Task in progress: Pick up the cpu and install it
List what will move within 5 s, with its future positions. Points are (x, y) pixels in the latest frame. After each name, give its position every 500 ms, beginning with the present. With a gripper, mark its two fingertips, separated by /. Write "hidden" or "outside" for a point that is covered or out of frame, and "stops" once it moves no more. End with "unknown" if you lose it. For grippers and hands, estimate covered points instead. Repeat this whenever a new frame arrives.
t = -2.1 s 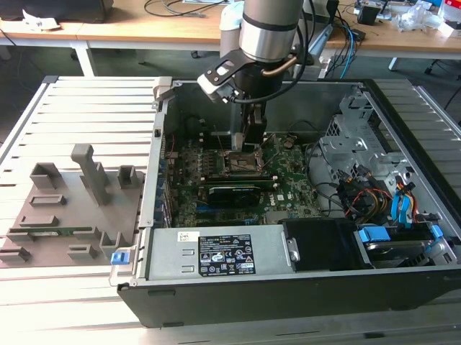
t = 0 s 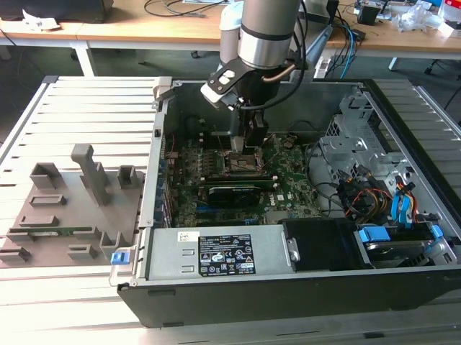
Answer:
square silver CPU: (242, 144) (242, 148) (243, 152) (243, 155) (242, 158) stops
gripper: (245, 161)/(242, 145) (246, 164)/(243, 148) (247, 170)/(243, 154) (246, 170)/(243, 155) (245, 172)/(242, 158) (243, 175)/(240, 160) stops

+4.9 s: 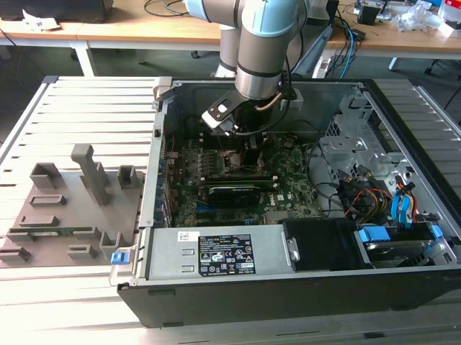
gripper: (242, 177)/(240, 162) (243, 177)/(240, 160) (243, 166)/(241, 153) (242, 155)/(242, 154) (242, 155)/(242, 155) (243, 150)/(243, 150) (245, 140)/(245, 140) (245, 140)/(245, 140) (245, 140)/(245, 140) (261, 140)/(260, 140) (285, 142)/(285, 142)

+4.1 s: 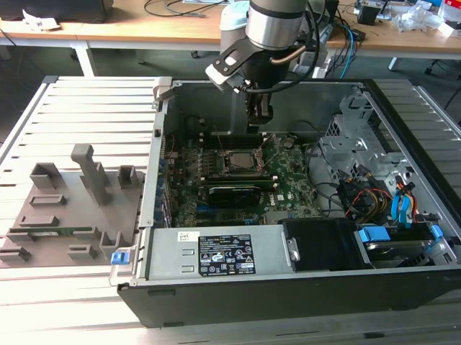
metal CPU socket retention plate: (268, 150) (267, 150) (266, 150) (264, 150) (257, 152) (242, 159) stops
gripper: (247, 140)/(247, 140) (267, 140)/(267, 140) (286, 146)/(286, 146) (281, 151)/(281, 151) (266, 152)/(266, 152) (251, 153)/(251, 153) (238, 158)/(238, 158) (233, 165)/(233, 165) (233, 167)/(233, 167) (238, 165)/(238, 164) (244, 156)/(244, 156)

